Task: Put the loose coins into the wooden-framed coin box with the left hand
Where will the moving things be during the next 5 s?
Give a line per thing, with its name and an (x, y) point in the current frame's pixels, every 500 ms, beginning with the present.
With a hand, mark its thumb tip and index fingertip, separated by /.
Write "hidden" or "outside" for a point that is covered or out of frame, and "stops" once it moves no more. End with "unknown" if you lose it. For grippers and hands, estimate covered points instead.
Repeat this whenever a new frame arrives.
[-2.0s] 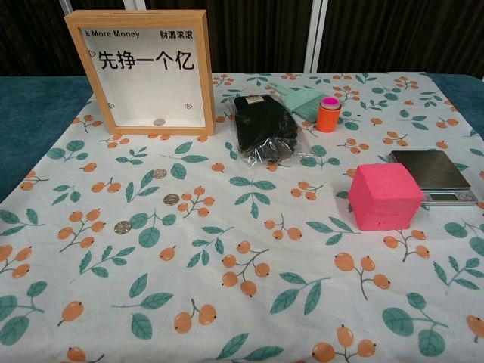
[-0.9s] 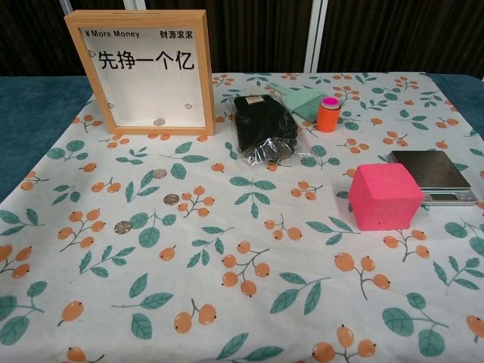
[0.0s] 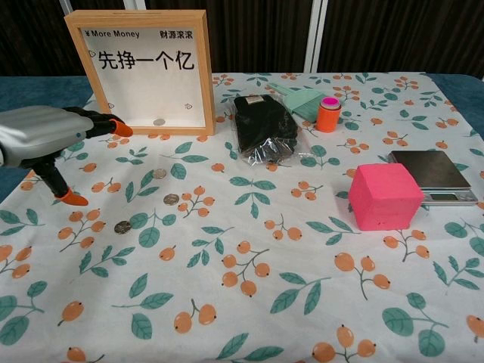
silver coin: (123, 227) (123, 227) (123, 227) (123, 227) (123, 227) (122, 228) (121, 225) (114, 220) (118, 165) (123, 7) hidden
left robot hand: (87, 203)/(132, 134) (119, 214)/(166, 146) (123, 226)/(172, 160) (121, 230)/(169, 163) (121, 232)/(170, 167) (121, 235)/(164, 185) (120, 233)/(129, 216) (116, 223)/(117, 217) (119, 169)/(119, 164) (121, 8)/(122, 2) outside

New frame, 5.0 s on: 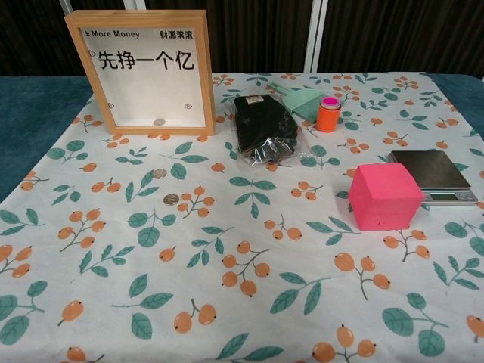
silver coin: hidden hidden (147, 1) (150, 5) (147, 7) (148, 8) (149, 8) (160, 49) (178, 119) (177, 123) (177, 123)
left robot hand: outside outside (146, 2)/(145, 0) (148, 9)/(150, 2) (146, 9)/(147, 3) (147, 5)/(148, 2) (147, 3)/(150, 2) (144, 4)/(150, 1) (140, 7)/(149, 0) (72, 33)/(102, 0) (116, 160)/(145, 126)

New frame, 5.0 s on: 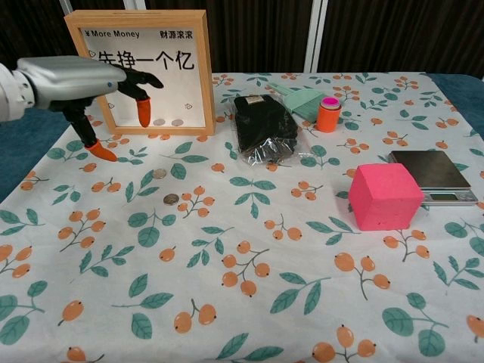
silver coin: (159, 174) (159, 174) (159, 174) (159, 174) (159, 174) (159, 174) (159, 174) (158, 172) (159, 168) (161, 165) (198, 116)
left robot hand: (116, 160)/(145, 126) (150, 169)/(179, 138) (156, 181)/(184, 152) (160, 178)/(188, 149) (160, 178)/(186, 148) (160, 178)/(186, 148) (157, 178)/(183, 148) (157, 179)/(174, 158) (160, 174)/(167, 164) (161, 168)/(163, 163) (197, 119)/(198, 115)

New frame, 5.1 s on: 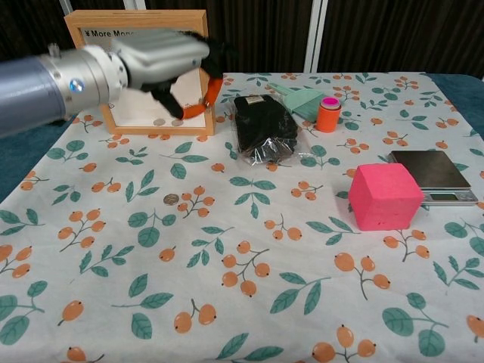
silver coin: (206, 104) hidden hidden (145, 2) (144, 7) (142, 7) (138, 8) (136, 9) (142, 46) (155, 108) (168, 122)
left robot hand: (206, 107)/(207, 104) outside outside (144, 2)/(144, 0) (143, 7)/(144, 2) (141, 6)/(142, 3) (137, 8)/(139, 4) (134, 10)/(136, 5) (133, 11)/(135, 7) (133, 13)/(135, 8) outside

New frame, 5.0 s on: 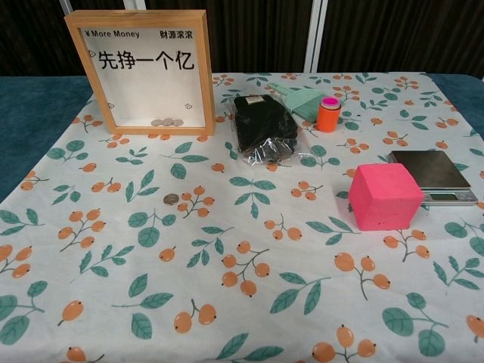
left robot hand: outside outside (175, 156)/(201, 128) (159, 182)/(180, 153) (159, 188)/(180, 159) (166, 193)/(188, 162) (164, 197)/(184, 167) (170, 202)/(188, 174) (172, 204)/(189, 178) (173, 206)/(183, 186) (173, 207)/(176, 194)

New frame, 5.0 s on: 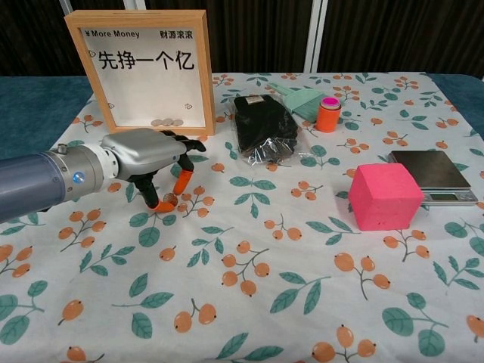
silver coin: (170, 200) (169, 197) (178, 185) (190, 94) hidden hidden hidden hidden (141, 3) (141, 6) (141, 8)
left robot hand: (173, 207)/(176, 194) (172, 202)/(171, 197) (182, 191)/(180, 187) (195, 101)/(192, 96) outside outside outside (144, 1)/(144, 0) (144, 8)/(144, 2) stops

